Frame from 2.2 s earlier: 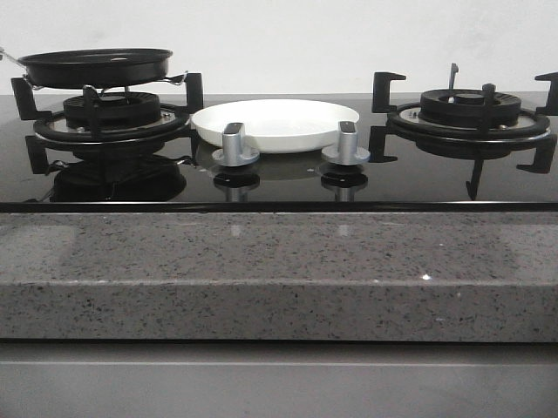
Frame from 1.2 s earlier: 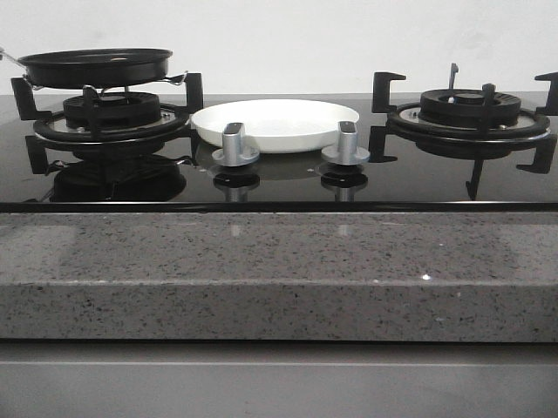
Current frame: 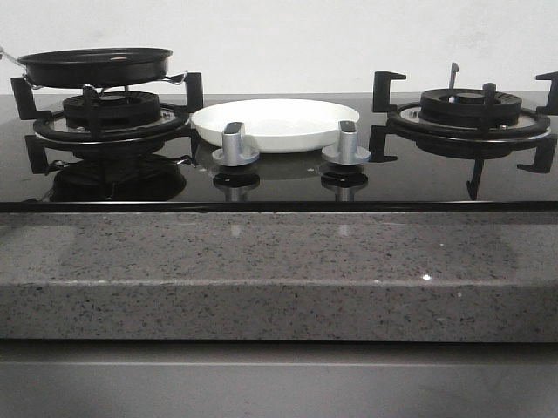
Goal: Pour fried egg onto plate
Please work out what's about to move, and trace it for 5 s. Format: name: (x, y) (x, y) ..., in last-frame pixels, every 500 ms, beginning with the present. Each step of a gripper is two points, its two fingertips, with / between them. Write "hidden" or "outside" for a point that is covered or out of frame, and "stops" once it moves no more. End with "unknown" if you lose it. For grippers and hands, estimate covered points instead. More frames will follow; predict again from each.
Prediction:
white plate: (276, 125) (276, 125) (276, 125) (276, 125) (276, 125) (276, 125) (276, 125) (280, 125) (286, 108) hidden (295, 14)
robot's right gripper: outside outside outside outside (359, 41)/(403, 54) (342, 90)/(377, 97) (345, 102)/(379, 109) (348, 114)/(369, 120) (357, 115)/(359, 116) outside outside

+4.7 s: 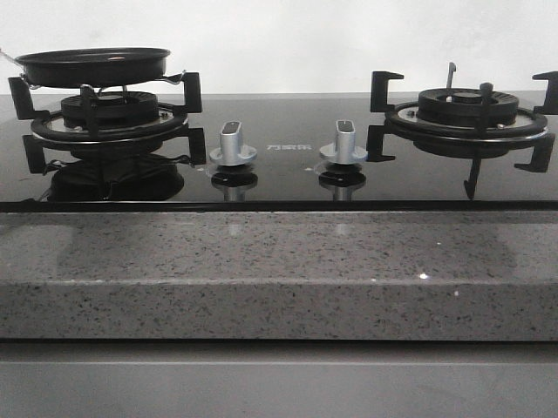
white plate: hidden (295, 14) (296, 119) (292, 126) stops
black frying pan: (94, 67) (94, 67) (94, 67) (94, 67) (94, 67) (94, 67) (94, 67) (94, 67) (94, 67) (95, 66) (94, 44)
fried egg: (110, 64) (110, 64) (110, 64) (110, 64) (110, 64) (110, 64) (110, 64) (110, 64) (110, 64) (111, 64) (108, 43)
robot's right gripper: outside outside (391, 93)/(393, 94) (386, 107)/(389, 108) stops

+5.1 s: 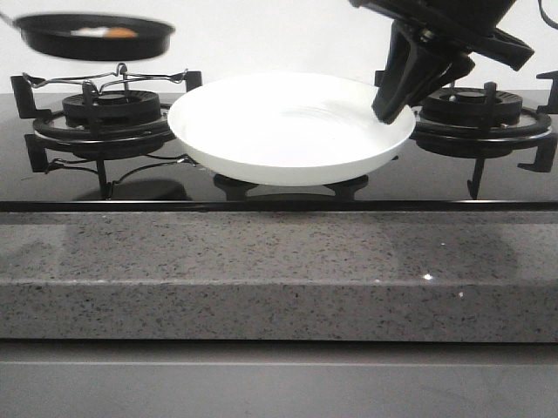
black frying pan: (93, 37) (150, 24) (207, 12) (240, 9) (246, 10) (217, 15) (155, 39) (105, 59) (100, 64) stops
fried egg: (107, 37) (163, 31) (219, 26) (255, 31) (286, 71) (310, 125) stops

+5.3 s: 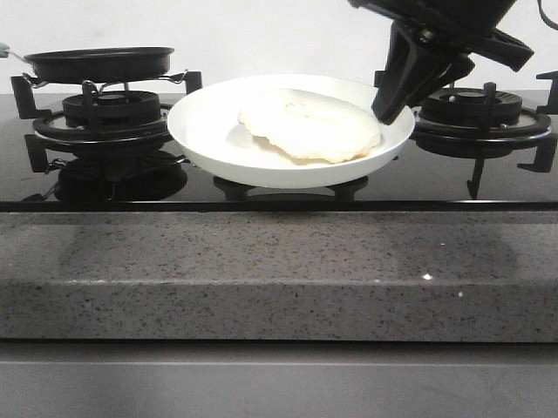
white plate: (290, 131) (290, 131) (273, 49) (281, 82) (289, 127) stops
fried egg: (310, 125) (310, 125) (292, 47) (295, 81) (296, 120) stops
robot's right gripper: (386, 108)/(389, 109) (386, 108)/(389, 109) (368, 47)/(371, 48) (357, 69)/(359, 70) (356, 101)/(373, 107) (378, 3)/(410, 12) outside outside outside stops

